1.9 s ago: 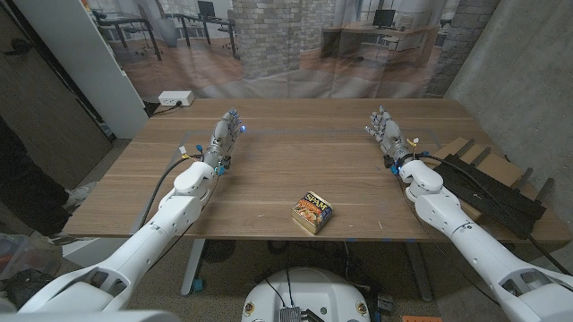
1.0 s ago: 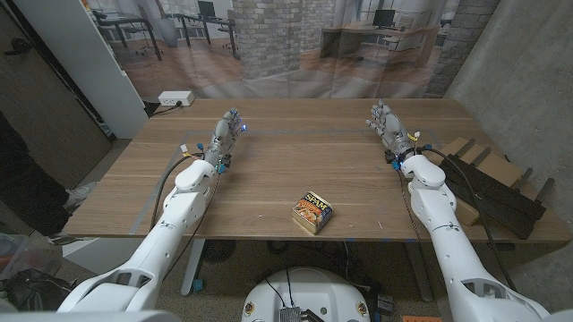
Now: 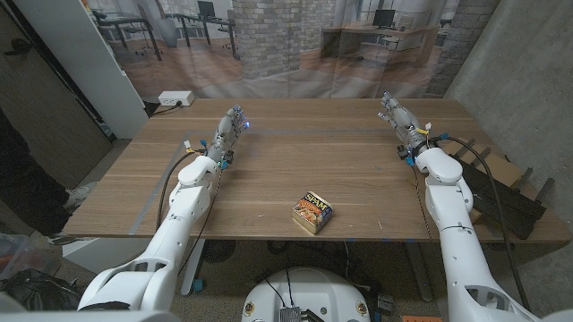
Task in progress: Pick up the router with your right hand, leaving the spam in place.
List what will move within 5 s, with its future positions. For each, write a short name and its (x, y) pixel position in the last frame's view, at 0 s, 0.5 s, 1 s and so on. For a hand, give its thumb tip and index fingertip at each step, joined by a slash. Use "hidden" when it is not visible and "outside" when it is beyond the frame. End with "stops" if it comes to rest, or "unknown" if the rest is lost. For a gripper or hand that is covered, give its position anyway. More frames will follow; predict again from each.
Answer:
right robot hand: (380, 114)/(386, 92) (388, 112)/(390, 92) (395, 110)/(395, 91) (402, 108)/(400, 91) (405, 100)/(410, 92) (410, 96)/(419, 93) (415, 98)/(427, 94) (423, 101)/(439, 97) (432, 104)/(451, 100) (440, 108)/(461, 104) (449, 111)/(473, 107)

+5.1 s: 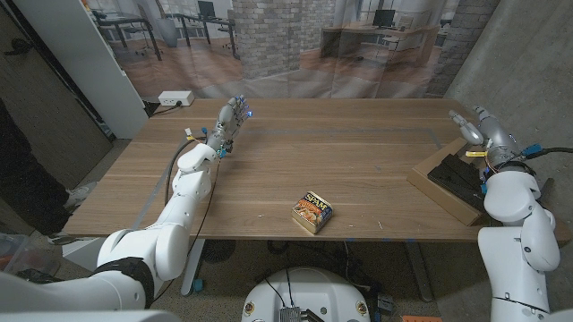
right robot hand: (450, 112)/(475, 107) (463, 117)/(491, 114) (477, 125)/(508, 122) (488, 133)/(522, 129) (496, 141)/(532, 135) (502, 147)/(542, 143) (508, 153)/(550, 152) (513, 160)/(555, 162) (517, 167)/(553, 172) (520, 173)/(551, 182) (522, 180)/(550, 190)

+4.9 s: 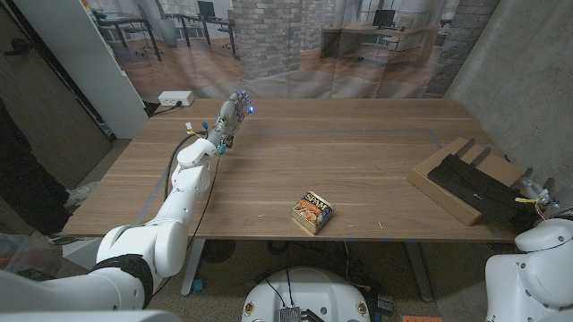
right robot hand: (522, 179)/(551, 189) (522, 185)/(548, 197) (521, 187)/(546, 199) (520, 187)/(543, 201) (519, 187)/(539, 204) (519, 188)/(536, 207) (519, 191)/(532, 212) (518, 198)/(526, 223) (518, 203)/(521, 232) (517, 201)/(516, 235) (512, 194)/(512, 229)

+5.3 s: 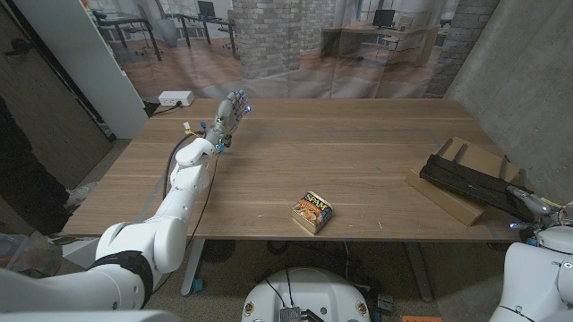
black router with antennas: (480, 185) (475, 181) (474, 178) (475, 175) (477, 171) (479, 164) (480, 155) (481, 145) (481, 134) (480, 127) (479, 119)
right robot hand: (508, 188)/(510, 224) (506, 179)/(509, 212) (508, 172)/(511, 201) (510, 164)/(513, 192) (513, 156)/(514, 184) (514, 147)/(516, 175) (515, 136)/(518, 164) (517, 125)/(519, 153) (518, 114)/(521, 141) (517, 106)/(521, 132) (516, 98)/(520, 124)

